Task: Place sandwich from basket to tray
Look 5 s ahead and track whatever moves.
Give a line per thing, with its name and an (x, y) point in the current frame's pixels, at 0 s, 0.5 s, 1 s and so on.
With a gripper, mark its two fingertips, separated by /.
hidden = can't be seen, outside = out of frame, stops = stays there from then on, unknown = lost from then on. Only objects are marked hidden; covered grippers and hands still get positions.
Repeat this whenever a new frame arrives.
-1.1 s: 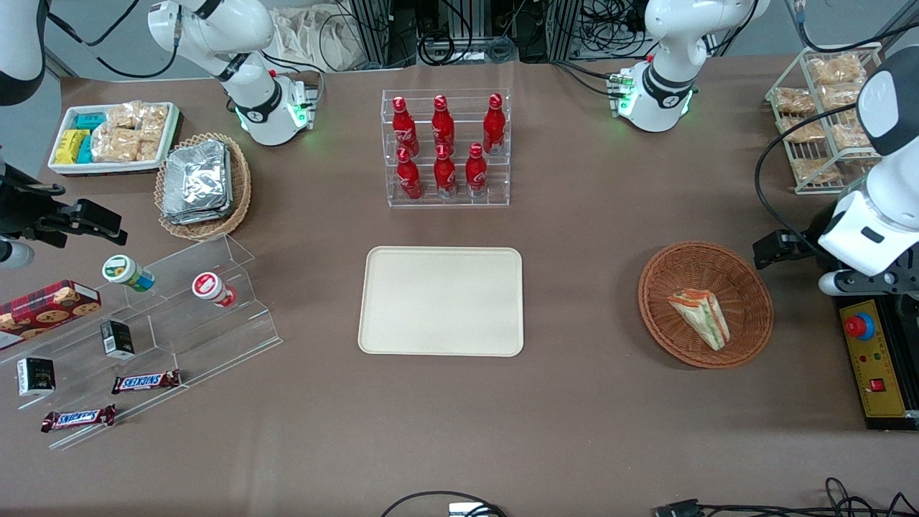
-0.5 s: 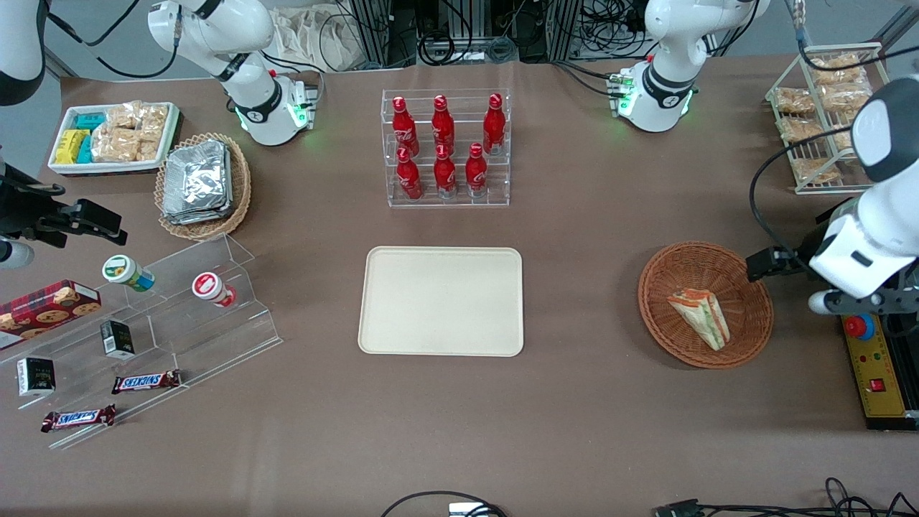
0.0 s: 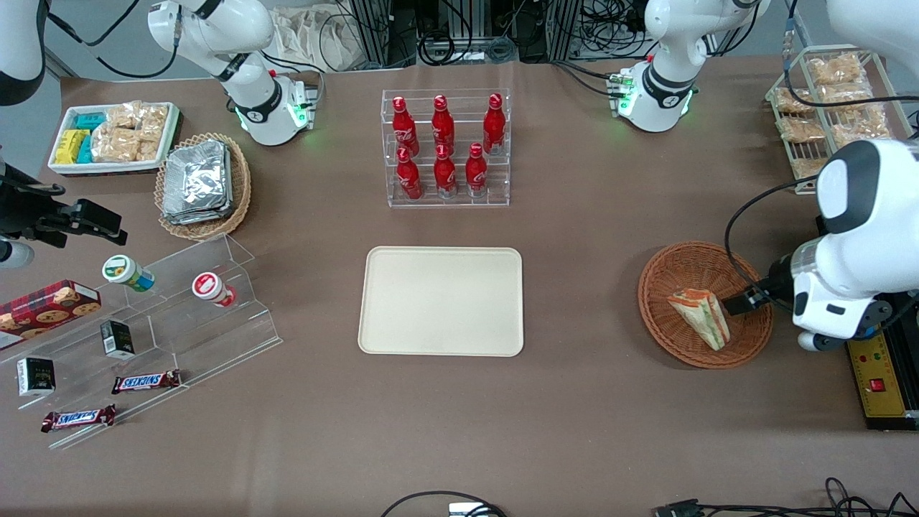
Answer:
wrapped triangular sandwich: (701, 316) (701, 316) (701, 316) (704, 316) (708, 316) hidden hidden hidden hidden hidden (492, 300)
gripper: (727, 305)/(767, 281) (709, 315)/(738, 284) (695, 322)/(720, 292) (695, 323)/(718, 293) (700, 319)/(713, 302) (721, 312)/(726, 307) (669, 294)/(677, 292) (541, 262)/(549, 262) (494, 281)/(500, 282) (490, 288)/(496, 288) (483, 288)/(511, 285)

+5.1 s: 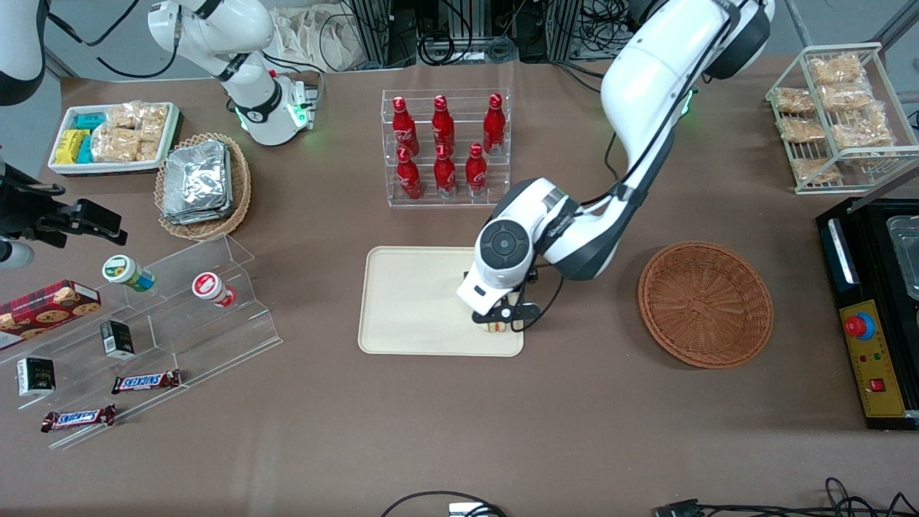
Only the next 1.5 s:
gripper: (485, 287)/(517, 283) (555, 270)/(600, 263) (632, 243)/(680, 245) (753, 246)/(811, 251)

